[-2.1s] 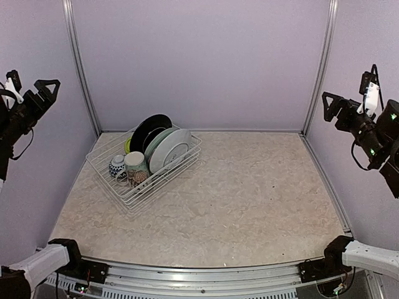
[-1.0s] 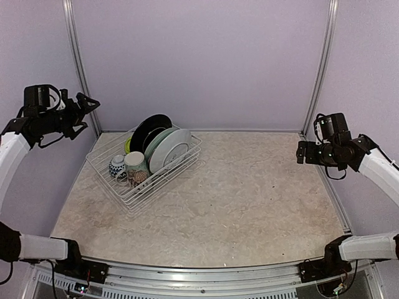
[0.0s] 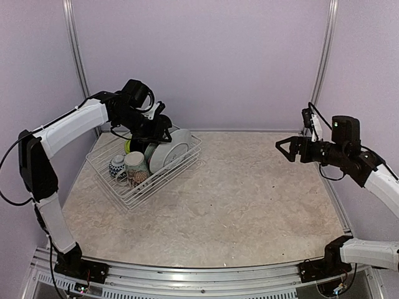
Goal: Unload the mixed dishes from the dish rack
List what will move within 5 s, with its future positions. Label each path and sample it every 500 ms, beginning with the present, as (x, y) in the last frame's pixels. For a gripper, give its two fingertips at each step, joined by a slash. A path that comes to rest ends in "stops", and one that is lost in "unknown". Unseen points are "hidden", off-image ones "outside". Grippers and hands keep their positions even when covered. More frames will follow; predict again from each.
red plate with teal flower and white underside: (170, 151) (170, 151) (170, 151) (170, 151) (171, 150) (169, 149) (163, 146) (165, 144) (178, 145) (201, 141) (216, 134)
robot's left gripper: (159, 141)/(171, 141) (166, 140)/(169, 141) (167, 139)/(169, 139) (171, 144)/(175, 144) (175, 141)/(176, 141) (172, 141)/(173, 141) (168, 135)/(169, 135) (165, 126)/(166, 126) (176, 127)/(177, 126) (206, 137)/(207, 138) (222, 144)/(223, 145)
robot's right gripper: (276, 145)/(294, 144) (260, 153)/(278, 150) (260, 153)/(279, 150) (258, 153)/(275, 150) (257, 156)/(273, 153) (256, 154)/(273, 151) (252, 155)/(270, 154) (252, 156)/(269, 156) (252, 156)/(271, 157) (259, 150)/(279, 158) (259, 127)/(277, 138)

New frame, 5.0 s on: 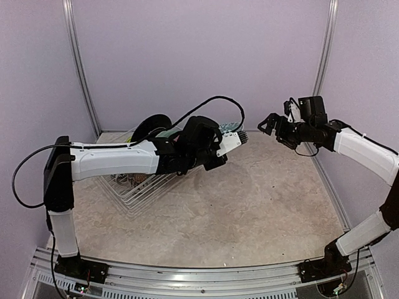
red plate with teal flower and white underside: (216, 134) (226, 144) (231, 151) (235, 157) (248, 165) (262, 167) (264, 170) (238, 192) (223, 216) (220, 219) (221, 220)
robot's left gripper: (223, 145)/(224, 147) (235, 157)/(235, 159) (237, 163)/(237, 165) (229, 154)/(236, 181) (203, 119)/(223, 142) (132, 103)/(149, 99) (120, 116)/(135, 108) (116, 116)/(131, 107) (117, 121)/(130, 110) (117, 125)/(131, 113) (126, 123)/(139, 115)
robot's right gripper: (258, 127)/(276, 138) (243, 137)/(258, 149) (246, 149)/(248, 153) (251, 158)/(251, 159) (265, 163)/(266, 164) (279, 165)/(280, 166) (280, 167)/(281, 168) (252, 185)/(253, 186) (236, 206)/(237, 206) (235, 208)/(240, 210) (240, 197)/(256, 198)

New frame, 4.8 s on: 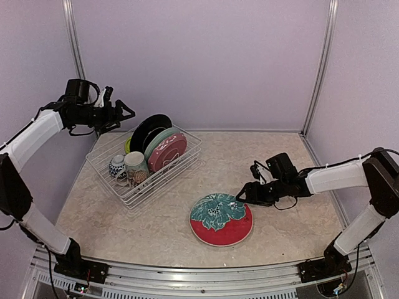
black plate with striped rim and cream centre: (151, 138) (151, 138) (151, 138) (151, 137) (149, 135) (146, 128) (141, 117) (173, 106) (206, 121) (216, 129) (224, 135)
robot's left gripper: (120, 124)/(134, 114) (138, 120)/(151, 115) (149, 128)/(157, 127) (154, 128)/(157, 128) (153, 124)/(155, 124) (152, 115)/(153, 115) (151, 106)/(152, 106) (176, 90)/(177, 91) (226, 136)/(226, 138) (235, 138)/(236, 140) (242, 152)/(243, 154)
robot's right gripper: (237, 199)/(250, 201) (247, 195)/(264, 193) (254, 179)/(272, 177) (250, 172)/(268, 171) (248, 173)/(266, 171) (246, 173)/(265, 171) (242, 170)/(261, 169) (247, 155)/(263, 161) (267, 117)/(275, 130) (263, 119)/(270, 134) (252, 127)/(256, 139)

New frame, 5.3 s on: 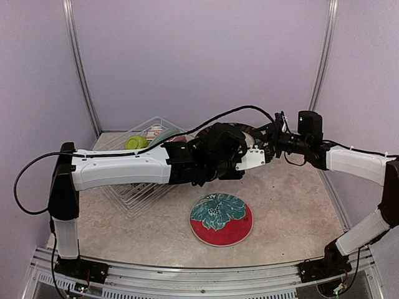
black plate with striped rim and cream centre: (228, 139) (229, 156) (230, 174) (227, 199) (225, 210) (225, 213) stops
robot's left gripper: (241, 154)/(242, 155) (235, 156)/(237, 169) (204, 119)/(222, 144) (171, 116)/(188, 123) (157, 113)/(174, 118) (149, 119)/(166, 119) (153, 128)/(164, 125) (153, 135)/(163, 132) (155, 141)/(163, 139) (161, 141)/(166, 141) (163, 139)/(164, 139)
robot's right gripper: (250, 132)/(253, 141) (249, 143)/(249, 144) (252, 158)/(252, 159) (244, 184)/(245, 185) (239, 197)/(239, 197) (239, 198)/(245, 201) (243, 193)/(255, 196) (245, 189)/(259, 191) (249, 180)/(263, 182) (253, 173)/(267, 174) (254, 172)/(268, 173)

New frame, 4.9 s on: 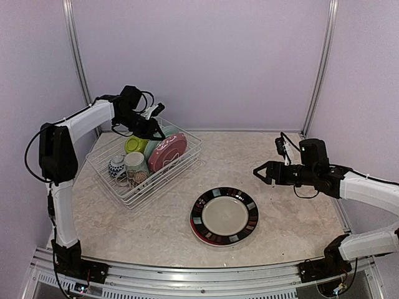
mint green plate with dark flower: (161, 146) (160, 143) (156, 136) (155, 121) (170, 116) (201, 130) (225, 143) (229, 144) (235, 152) (242, 164) (237, 180)
robot's left gripper: (163, 139)/(164, 139) (161, 135)/(162, 135) (160, 125)/(161, 125) (153, 106)/(155, 106) (177, 102)/(178, 103) (219, 135)/(219, 137) (228, 159)/(228, 161) (234, 159)/(234, 161) (237, 161)/(237, 165) (231, 151)/(238, 181) (179, 101)/(199, 119)
robot's right gripper: (254, 172)/(268, 174) (255, 171)/(269, 173) (253, 171)/(268, 172) (251, 168)/(265, 170) (250, 164)/(264, 168) (269, 145)/(281, 157) (260, 136)/(271, 148) (245, 143)/(251, 153) (244, 145)/(245, 147) (252, 156)/(253, 157) (252, 170)/(253, 171)

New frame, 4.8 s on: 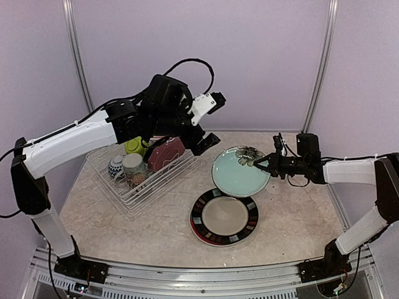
mint green plate with dark flower: (241, 171) (231, 194) (227, 202) (226, 208) (228, 210) (224, 214) stops
robot's left gripper: (201, 117)/(218, 141) (136, 96)/(156, 97) (134, 104)/(151, 101) (136, 108)/(152, 102) (140, 102)/(150, 81) (139, 92)/(142, 65) (120, 98)/(128, 77) (127, 120)/(140, 105) (141, 131)/(160, 123) (151, 133)/(167, 128) (164, 136)/(175, 134)
robot's right gripper: (254, 164)/(255, 165) (242, 183)/(244, 184) (234, 194)/(235, 195) (233, 195)/(241, 197) (234, 194)/(248, 196) (237, 189)/(255, 190) (239, 187)/(257, 189) (230, 200)/(247, 200) (231, 200)/(251, 200) (231, 199)/(251, 199) (242, 192)/(261, 194)

